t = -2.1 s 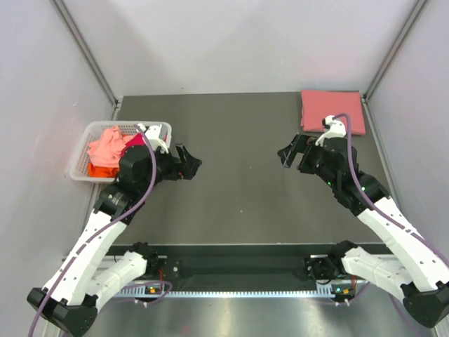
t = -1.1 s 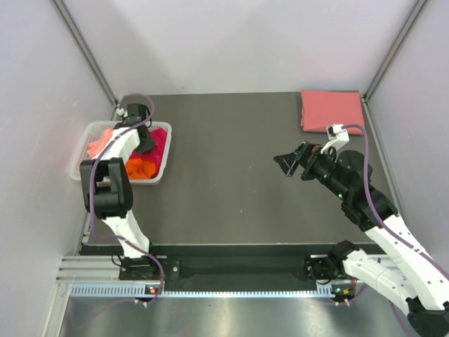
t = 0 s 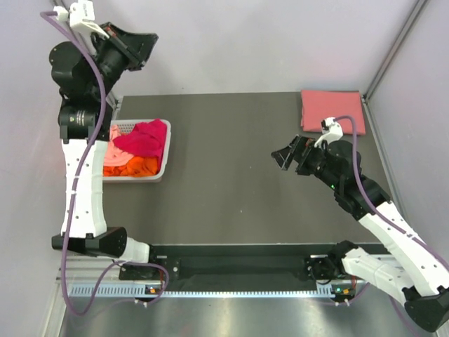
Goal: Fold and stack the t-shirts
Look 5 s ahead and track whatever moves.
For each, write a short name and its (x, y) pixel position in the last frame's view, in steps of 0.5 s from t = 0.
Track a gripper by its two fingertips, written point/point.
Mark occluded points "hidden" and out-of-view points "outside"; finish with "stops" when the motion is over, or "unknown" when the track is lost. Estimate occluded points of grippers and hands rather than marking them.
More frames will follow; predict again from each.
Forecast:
crimson t-shirt: (144, 140) (144, 140) (146, 139) (163, 100) (200, 124) (215, 164) (208, 168) (207, 168) (215, 153) (227, 142) (235, 164)
robot's left gripper: (154, 35)/(154, 35) (139, 134)/(154, 124) (145, 133)/(145, 133) (135, 45)/(135, 45) (208, 121)/(208, 121) (180, 162)/(180, 162) (179, 176)/(179, 176) (181, 177)/(181, 177) (178, 134)/(178, 134) (166, 95)/(166, 95) (231, 91)/(232, 91)
robot's right gripper: (273, 152)/(294, 155) (275, 154)/(295, 157) (279, 154)/(299, 156) (278, 153)/(297, 156) (276, 155)/(297, 159) (254, 175)/(267, 178) (230, 192)/(241, 192) (230, 193)/(235, 193) (252, 145)/(252, 145) (309, 124)/(309, 124) (301, 143)/(301, 143)

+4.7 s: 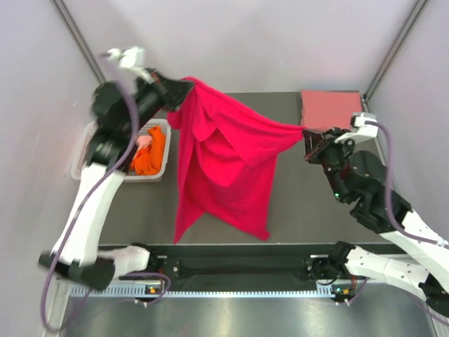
crimson t-shirt: (228, 156) (242, 171) (245, 174) (246, 174) (246, 174) (248, 175) (248, 176) (248, 176) (248, 176) (252, 173) (249, 161)
robot's left gripper: (193, 82)/(193, 82) (223, 131)/(230, 129) (203, 191)/(210, 193) (202, 212)/(209, 214) (202, 219)/(202, 219) (198, 208)/(198, 208) (197, 205)/(197, 205) (197, 205)/(197, 205) (196, 205)/(196, 205) (193, 180)/(193, 180) (159, 106)/(159, 106)
robot's right gripper: (306, 129)/(306, 129) (301, 161)/(301, 161) (317, 171)/(317, 171) (313, 170)/(313, 170) (315, 172)/(315, 172) (309, 169)/(315, 173) (274, 187)/(280, 192) (272, 189)/(277, 194) (277, 188)/(277, 188) (300, 164)/(300, 164) (358, 116)/(358, 116)

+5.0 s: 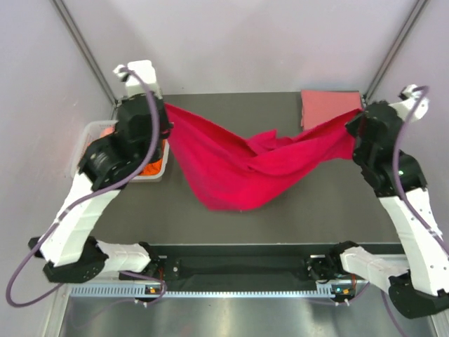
crimson t-shirt: (249, 160) (264, 177) (258, 180) (257, 179) (257, 165) (249, 161) (245, 177) (249, 190) (249, 190) (250, 189) (259, 173)
robot's left gripper: (155, 104)/(155, 104) (169, 115)/(169, 115) (198, 113)/(198, 113) (212, 101)/(212, 101) (208, 85)/(208, 85) (162, 69)/(162, 69) (185, 78)/(185, 78) (202, 133)/(210, 133) (194, 211)/(203, 211) (197, 221)/(205, 220) (201, 148)/(201, 148)
robot's right gripper: (362, 113)/(362, 113) (373, 127)/(373, 127) (346, 153)/(346, 153) (343, 165)/(343, 165) (341, 167)/(341, 167) (365, 155)/(365, 155) (366, 160)/(366, 160) (342, 173)/(342, 173) (328, 171)/(328, 171) (327, 172)/(327, 172) (336, 141)/(336, 141)

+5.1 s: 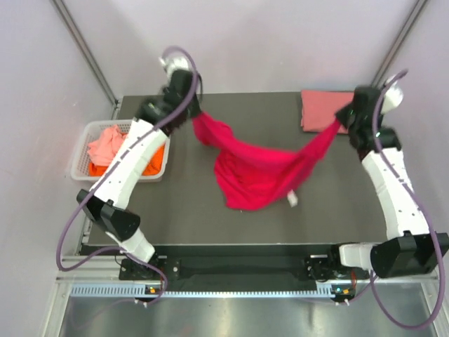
crimson t-shirt: (264, 163) (264, 147) (261, 161) (260, 168) (263, 167) (263, 166) (263, 166) (263, 166) (263, 166) (263, 166) (263, 160)
robot's left gripper: (193, 110)/(193, 110) (161, 109)/(161, 109) (174, 196)/(174, 196) (173, 192)/(173, 192) (168, 183)/(168, 183) stops
robot's right gripper: (343, 110)/(343, 110) (372, 99)/(372, 99) (326, 201)/(329, 204) (326, 202)/(335, 213) (333, 197)/(339, 204) (332, 194)/(338, 201) (334, 193)/(340, 200) (334, 191)/(339, 196) (333, 191)/(338, 196) (333, 192)/(337, 195) (339, 192)/(339, 192)

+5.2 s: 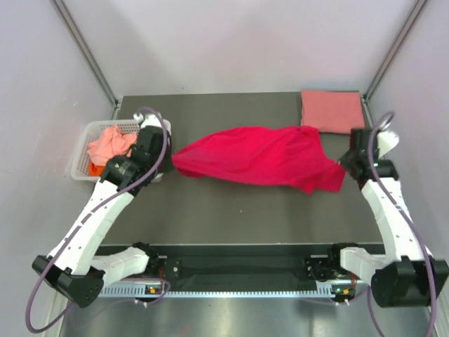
crimson t-shirt: (263, 158) (270, 127) (278, 177) (294, 145) (314, 110) (307, 141) (294, 158) (282, 165) (270, 172) (267, 177) (267, 181)
white plastic basket: (121, 151) (121, 151) (121, 151) (121, 151) (121, 151) (121, 151) (120, 151) (120, 152) (119, 152) (118, 158) (118, 160)
robot's left gripper: (167, 161)/(167, 161) (132, 91)/(132, 91) (138, 105)/(138, 105) (172, 91)/(172, 91) (166, 92)/(166, 92) (153, 96)/(153, 96) (183, 114)/(183, 114) (190, 111)/(190, 111) (188, 114)/(188, 114) (186, 125)/(186, 125) (185, 121)/(185, 121)
robot's right gripper: (349, 162)/(349, 162) outside outside (419, 37)/(419, 37) outside outside (370, 76)/(370, 76) (338, 87)/(338, 87) (341, 105)/(341, 105) (352, 129)/(352, 129) (350, 138)/(350, 138)

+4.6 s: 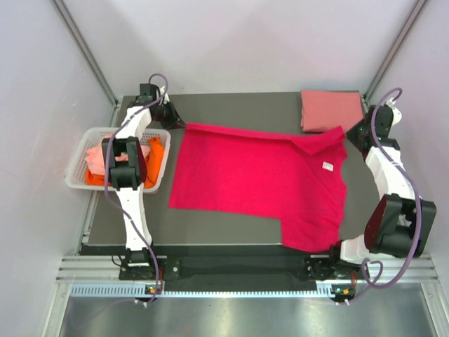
robot's left gripper: (186, 126)/(186, 126) (183, 123)/(183, 123) (186, 143)/(186, 143) (181, 147)/(181, 147) (179, 143)/(179, 143) (177, 144)/(183, 143) (189, 131)/(195, 130) (203, 138)/(208, 137) stops
robot's right gripper: (350, 134)/(350, 134) (351, 145)/(351, 145) (351, 171)/(351, 171) (349, 178)/(349, 178) (349, 179)/(349, 179) (343, 186)/(350, 192) (341, 163)/(349, 169) (336, 150)/(343, 154) (340, 156)/(340, 156) (346, 163)/(346, 163) (355, 154)/(359, 158)

